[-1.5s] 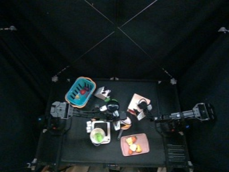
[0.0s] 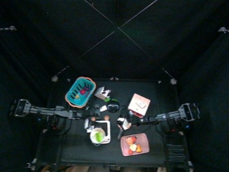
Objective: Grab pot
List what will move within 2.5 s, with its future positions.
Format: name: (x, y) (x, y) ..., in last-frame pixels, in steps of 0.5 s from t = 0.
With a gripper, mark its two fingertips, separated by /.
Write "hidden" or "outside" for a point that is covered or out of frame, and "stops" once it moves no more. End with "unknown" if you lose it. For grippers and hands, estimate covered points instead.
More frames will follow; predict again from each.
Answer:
left gripper: (89, 129)/(89, 116) (85, 117)/(85, 106) (82, 115)/(83, 104) stops
right gripper: (124, 129)/(119, 123) (113, 134)/(109, 127) (108, 128)/(110, 117) (101, 133)/(110, 122) (99, 136)/(109, 124) (99, 137)/(109, 125)

